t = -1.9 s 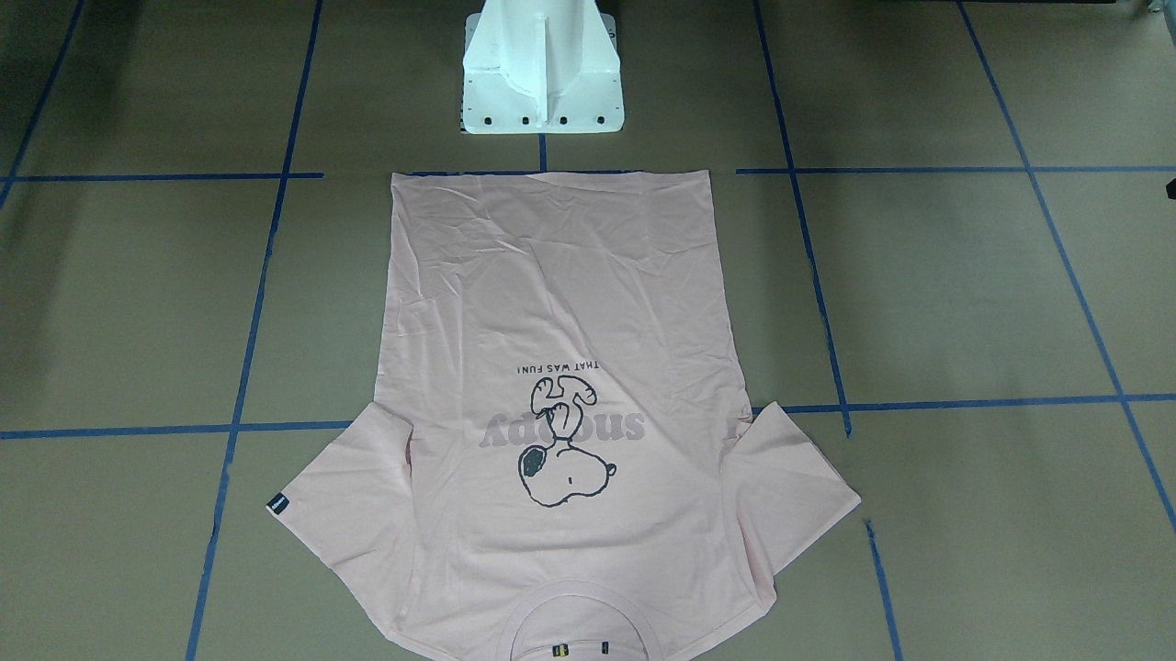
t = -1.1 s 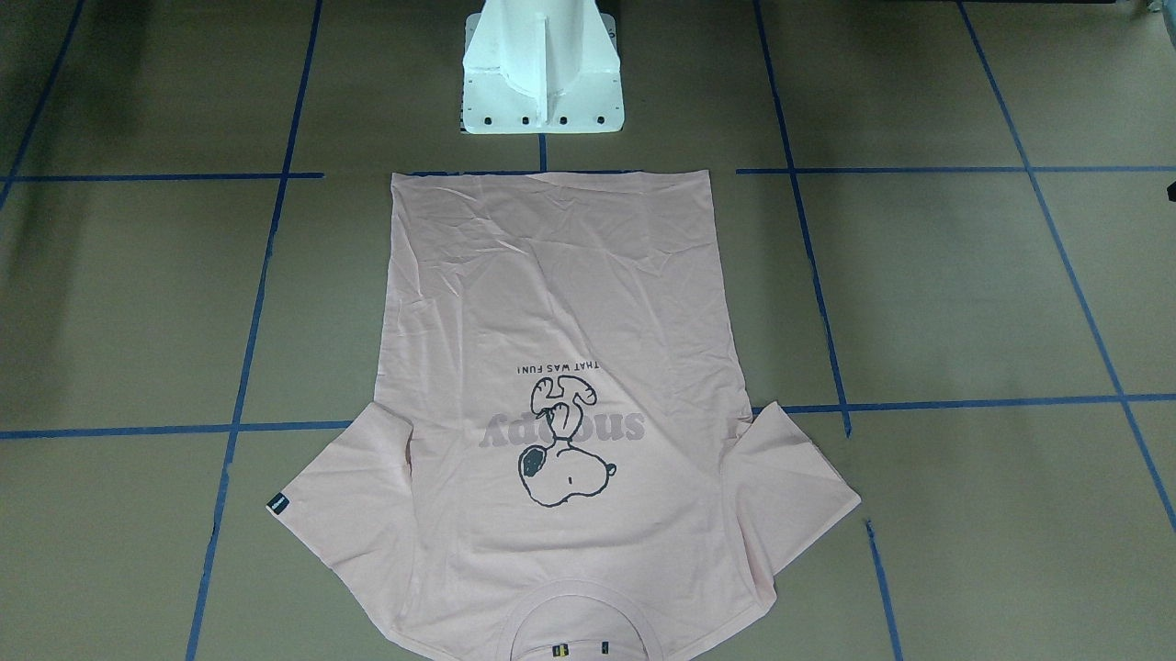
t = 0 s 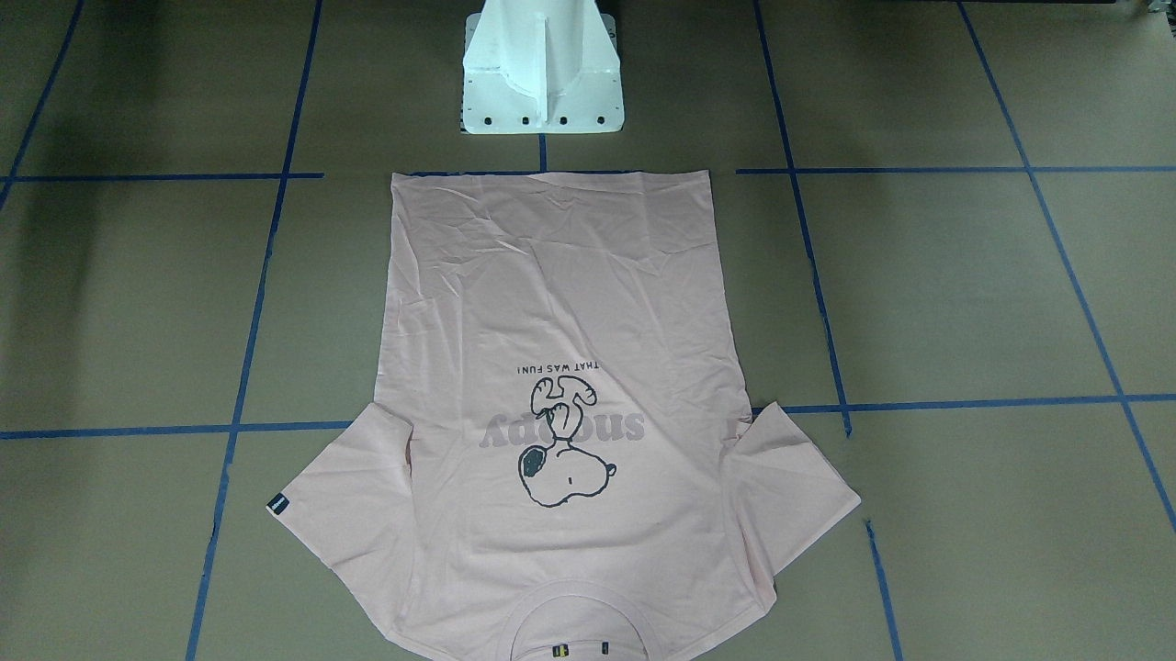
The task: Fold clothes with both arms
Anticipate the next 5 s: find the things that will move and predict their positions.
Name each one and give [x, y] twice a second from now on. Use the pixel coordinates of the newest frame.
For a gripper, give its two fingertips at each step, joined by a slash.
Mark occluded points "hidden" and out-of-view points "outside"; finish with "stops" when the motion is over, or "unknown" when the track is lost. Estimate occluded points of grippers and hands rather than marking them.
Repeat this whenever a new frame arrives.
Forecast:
robot's left gripper: outside outside/[1165, 285] outside/[1133, 287] outside/[1124, 289] stops
robot's right gripper: outside outside [187, 499]/[111, 507] [265, 516]/[213, 518] [288, 514]/[246, 514] [296, 514]/[257, 514] [298, 512]/[261, 512] [296, 512]/[265, 512] [289, 515]/[285, 514] [341, 520]/[339, 520] [455, 487]/[452, 487]

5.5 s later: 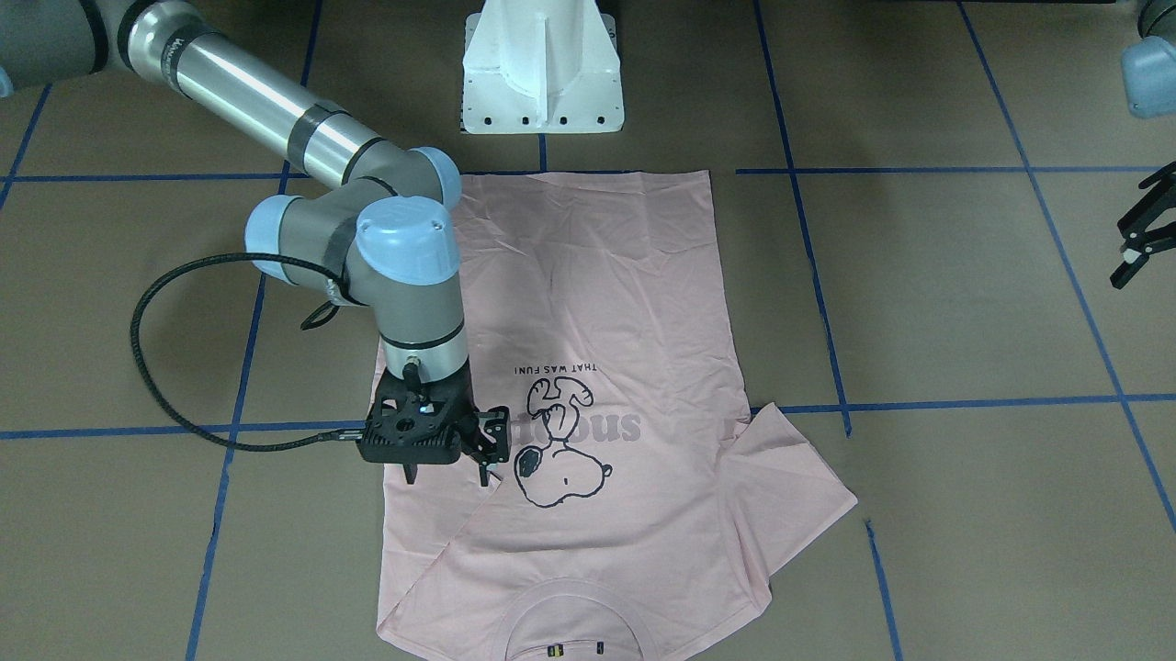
robot's left gripper: outside/[1119, 287] [1100, 352]/[1019, 322] [992, 416]/[931, 404] [931, 498]/[881, 492] [883, 506]/[842, 503] [870, 507]/[838, 504] [861, 503]/[832, 501] [843, 500]/[836, 499] [814, 495]/[813, 494] [732, 476]/[731, 476] [677, 474]/[675, 474]
robot's right gripper: [485, 484]/[421, 483] [289, 513]/[197, 531] outside outside outside stops

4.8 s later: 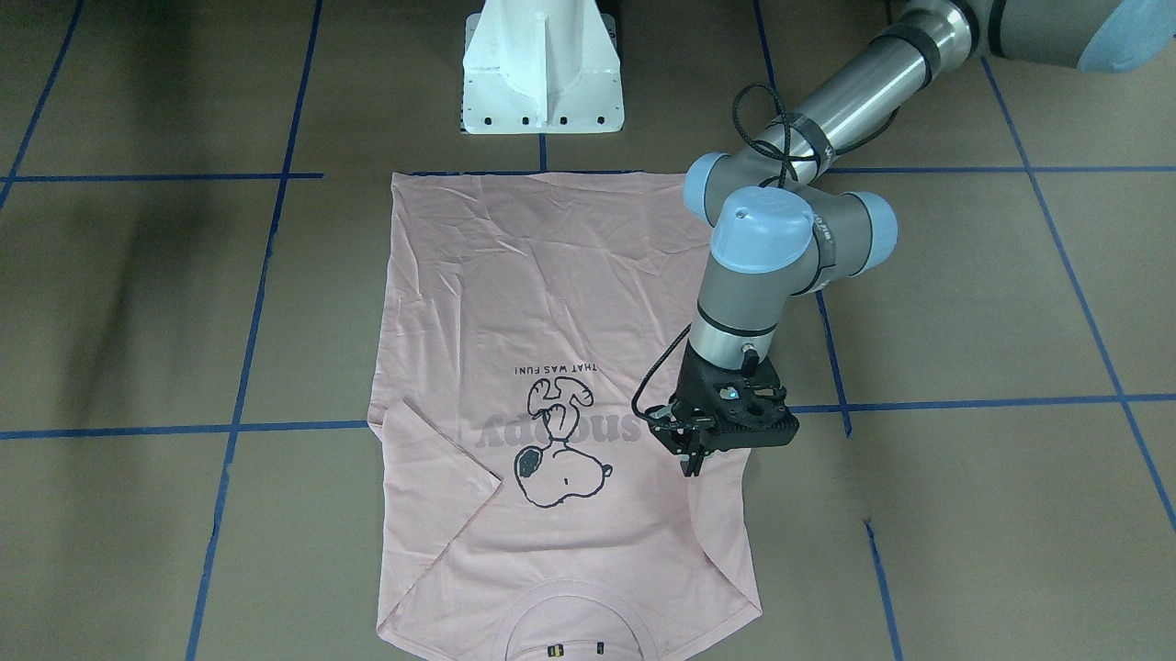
robot's left gripper: [690, 471]/[688, 471] [677, 467]/[637, 467] [702, 397]/[630, 387] [677, 278]/[613, 259] [693, 207]/[638, 195] [723, 187]/[683, 184] [723, 180]/[689, 178] [715, 179]/[691, 178] [710, 180]/[693, 179] [702, 180]/[699, 180] [684, 175]/[683, 175]
robot's right gripper: outside outside [135, 377]/[50, 399] [332, 264]/[265, 271] [401, 204]/[346, 205] [411, 184]/[360, 185] stops

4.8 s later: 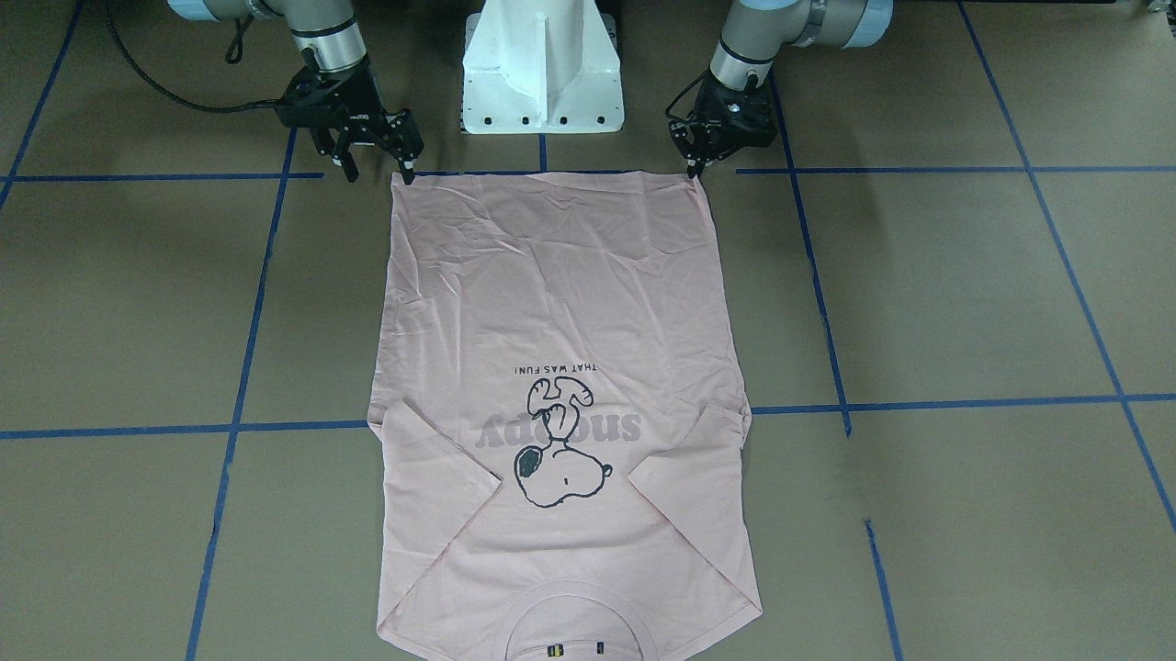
pink Snoopy T-shirt: [560, 430] [560, 430] [560, 430] [560, 429] [559, 427] [558, 423] [533, 338] [533, 363] [535, 395] [536, 423] [536, 429]
robot's left gripper: [691, 177]/[691, 177] [675, 172]/[674, 172] [670, 171]/[669, 171] [670, 173]/[669, 172] [671, 173]/[670, 173] [669, 156]/[668, 156] [682, 80]/[681, 80] [702, 99]/[701, 99] [738, 241]/[737, 241] [741, 386]/[739, 386] [749, 471]/[747, 471]
robot's right gripper: [411, 185]/[357, 182] [412, 184]/[373, 177] [422, 188]/[389, 182] [416, 191]/[384, 184] [403, 189]/[398, 188] [396, 157]/[395, 157] [358, 71]/[356, 71] [361, 87]/[360, 86] [343, 253]/[342, 252] [320, 410]/[318, 410] [339, 505]/[337, 505]

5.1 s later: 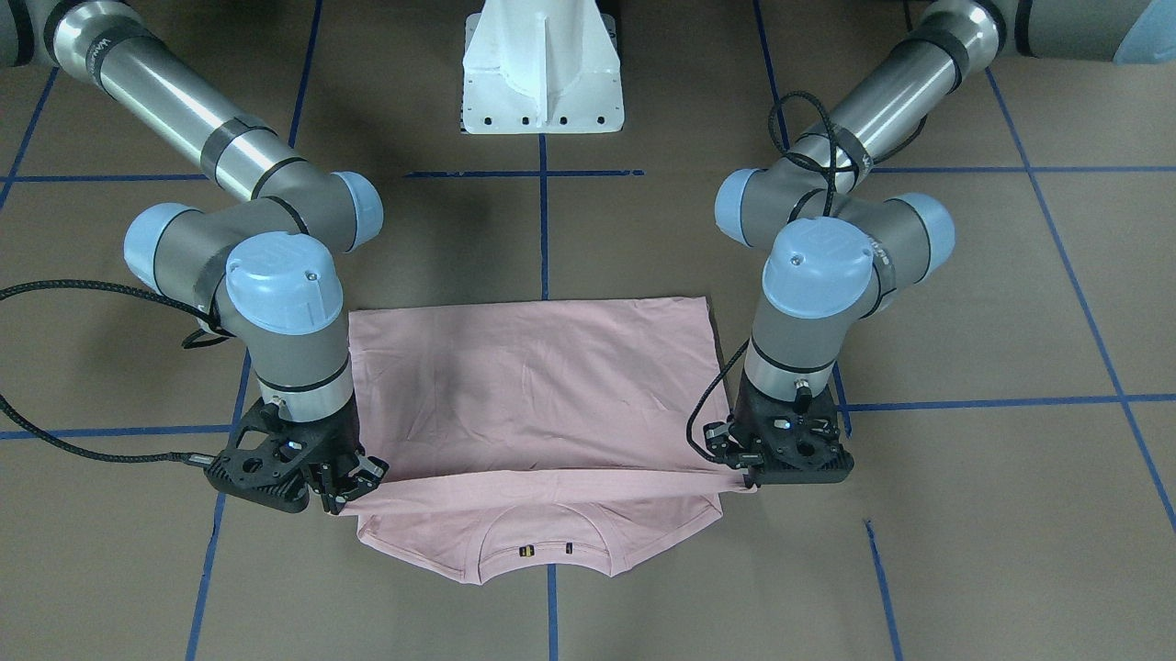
pink Snoopy T-shirt: [536, 430] [538, 430] [540, 430] [540, 430] [540, 430] [540, 430] [540, 430] [540, 430] [540, 430] [567, 446] [597, 464]
robot's left gripper: [751, 480]/[750, 480] [755, 492]/[754, 492] [772, 473]/[731, 468] [771, 395]/[703, 382] [711, 337]/[677, 332] [706, 321]/[674, 316] [715, 307]/[696, 305] [704, 302]/[687, 299] [695, 299]/[694, 299] [757, 347]/[756, 347] [857, 475]/[857, 475]
robot's right gripper: [339, 510]/[338, 510] [340, 514]/[337, 513] [368, 512]/[309, 501] [370, 468]/[294, 462] [366, 453]/[291, 450] [365, 453]/[289, 450] [363, 454]/[287, 450] stops

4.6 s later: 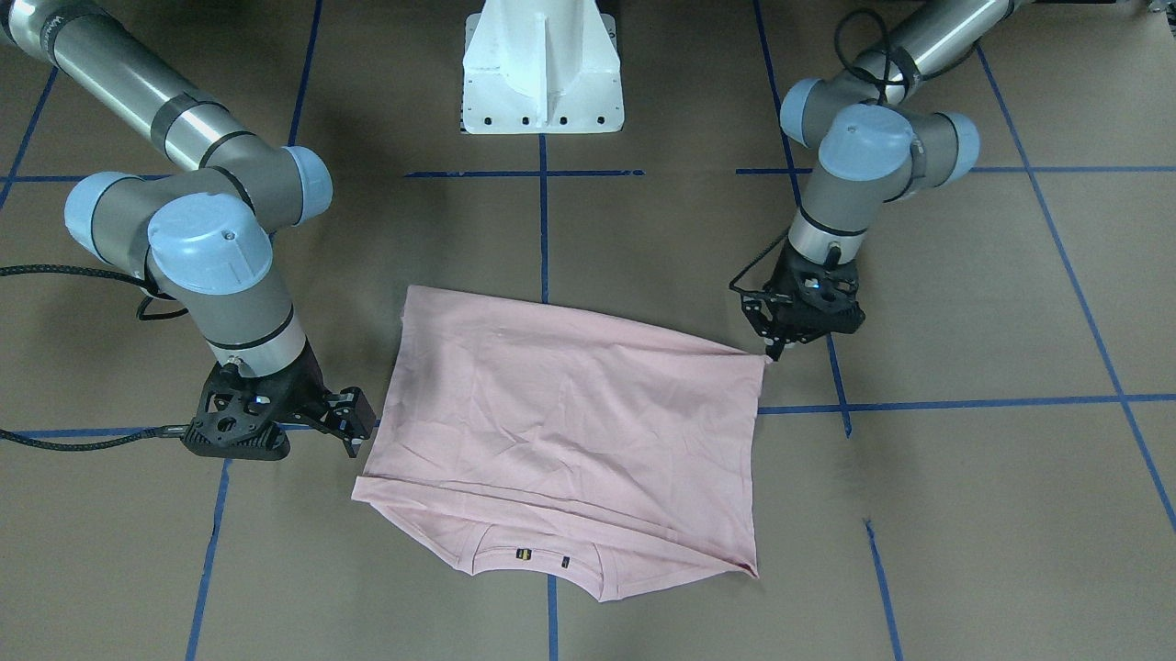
pink Snoopy T-shirt: [570, 448] [600, 466] [630, 484] [660, 502] stops
robot's left gripper: [769, 356]/[768, 356] [862, 492]/[861, 492] [924, 591]/[912, 590] [970, 580]/[897, 566] [970, 563]/[887, 546] stops
robot's right gripper: [355, 454]/[280, 450] [355, 455]/[280, 450] [360, 455]/[285, 449] [447, 464]/[386, 449] [512, 474]/[469, 461] [510, 473]/[471, 460] [511, 470]/[476, 459] [511, 468]/[477, 458] [508, 465]/[482, 458] [499, 464]/[488, 460] [505, 457]/[503, 456]

